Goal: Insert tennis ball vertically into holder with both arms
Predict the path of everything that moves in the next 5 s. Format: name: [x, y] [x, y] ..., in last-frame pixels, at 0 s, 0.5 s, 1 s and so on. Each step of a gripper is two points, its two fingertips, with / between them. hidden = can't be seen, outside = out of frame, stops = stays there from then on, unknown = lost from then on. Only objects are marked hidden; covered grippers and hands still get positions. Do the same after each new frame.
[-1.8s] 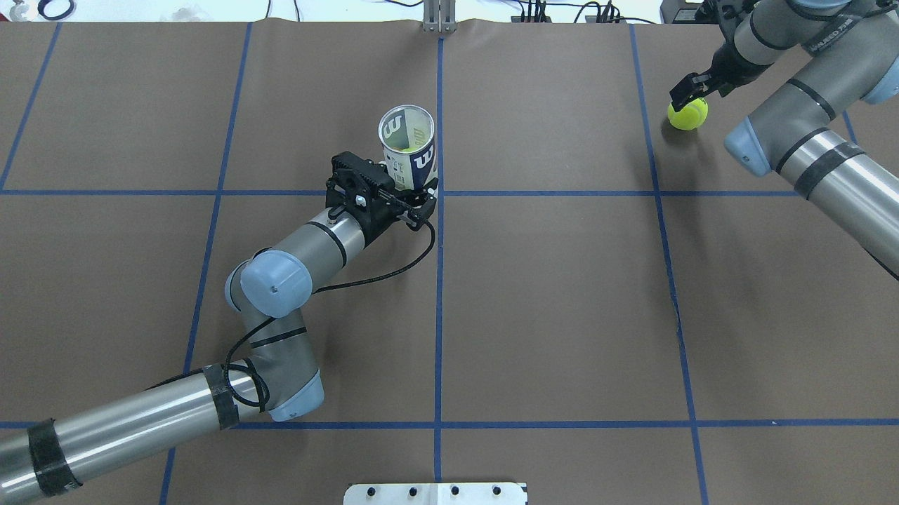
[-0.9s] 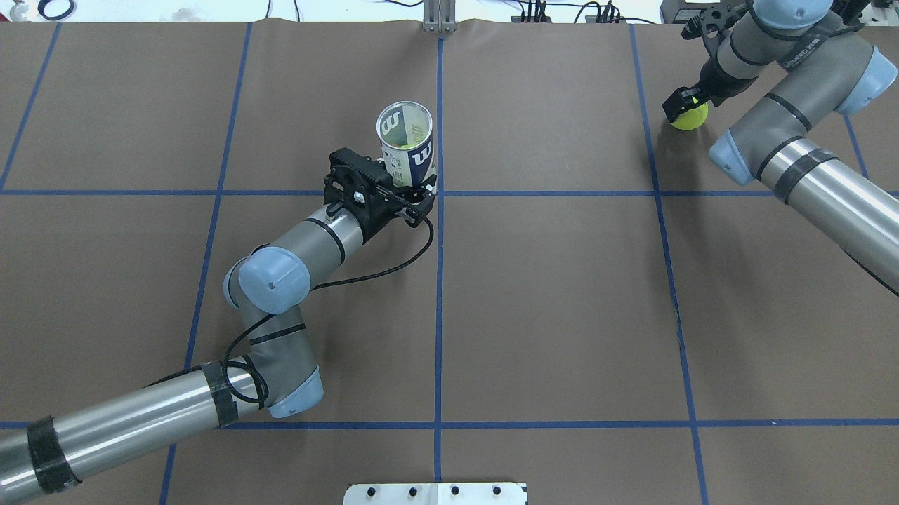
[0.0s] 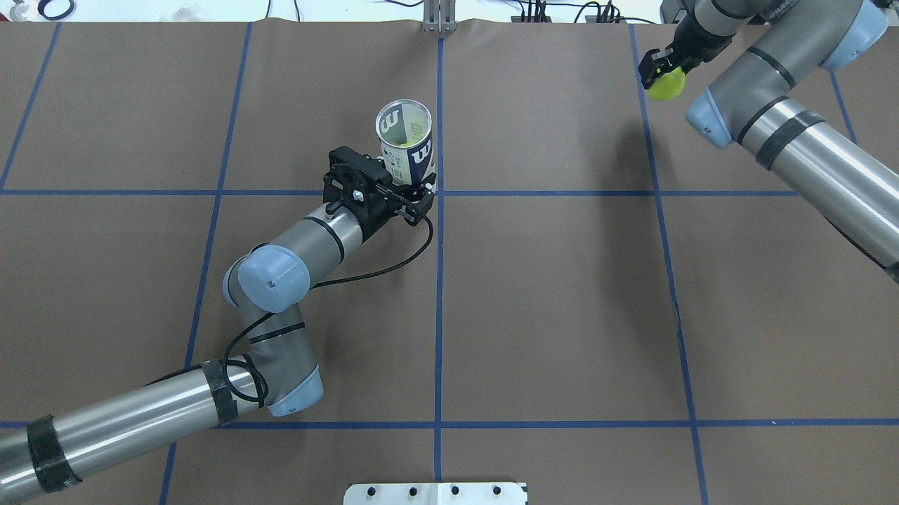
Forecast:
yellow tennis ball: [666, 83] [582, 32] [456, 48] [372, 104] [382, 115] [401, 116] [412, 118] [409, 138] [406, 149] [408, 165] [409, 168]
robot's right gripper: [647, 85]/[678, 76] [566, 23]/[603, 28] [412, 33]/[457, 52] [350, 97]/[397, 112] [361, 106]/[407, 119] [383, 107]/[428, 119] [392, 110]/[436, 122] [387, 106]/[449, 123] stops

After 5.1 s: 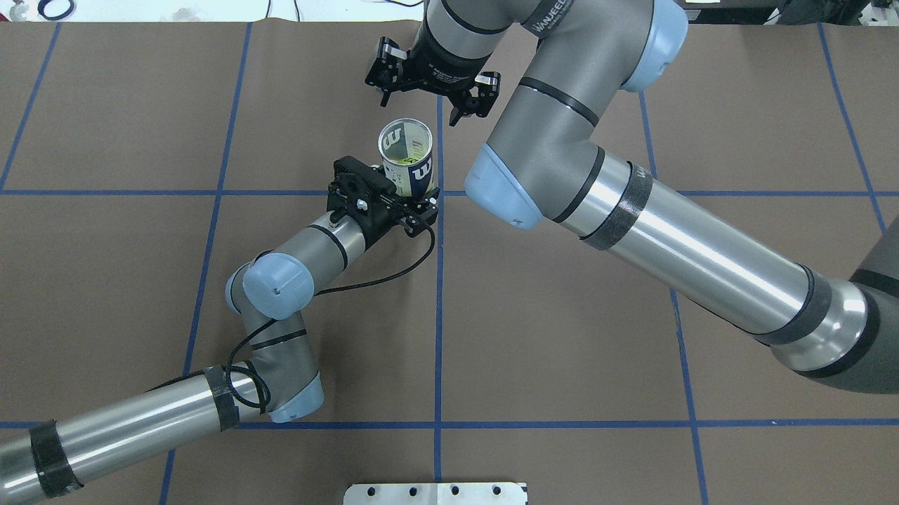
robot's left gripper: [395, 165]/[437, 190] [396, 161]/[438, 187] [390, 162]/[432, 190] [340, 188]/[380, 218] [286, 205]/[324, 237] [175, 126]/[215, 154] [26, 84]/[77, 108] outside outside outside outside
robot's right gripper: [388, 103]/[450, 120] [387, 101]/[450, 118] [386, 100]/[449, 117] [394, 94]/[457, 112] [452, 81]/[513, 101] [588, 84]/[644, 92] [724, 105]/[777, 100] [843, 135]/[890, 125] outside outside outside

